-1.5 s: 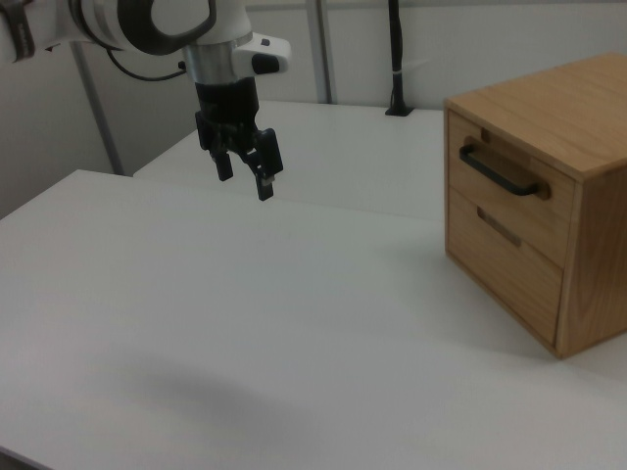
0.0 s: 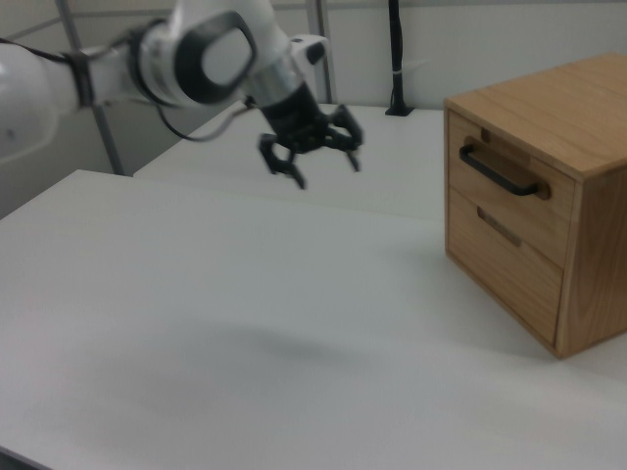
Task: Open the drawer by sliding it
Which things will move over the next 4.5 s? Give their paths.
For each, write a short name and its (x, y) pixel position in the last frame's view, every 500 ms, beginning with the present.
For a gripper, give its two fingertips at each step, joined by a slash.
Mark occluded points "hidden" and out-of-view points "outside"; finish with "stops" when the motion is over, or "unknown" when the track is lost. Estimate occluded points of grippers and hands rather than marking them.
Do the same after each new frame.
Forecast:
wooden drawer with black handle: (568, 167) (568, 167) (568, 167) (565, 169) (561, 170) (512, 185) (457, 203) (441, 208) stops
gripper: (360, 170)/(311, 187) (434, 160)/(396, 194) (483, 154)/(454, 193) (505, 157)/(487, 186) (492, 168)/(487, 177) (434, 184)/(428, 192) (352, 200)/(346, 207) (322, 160)/(301, 182) (248, 161)/(196, 171) (187, 192)/(147, 178)

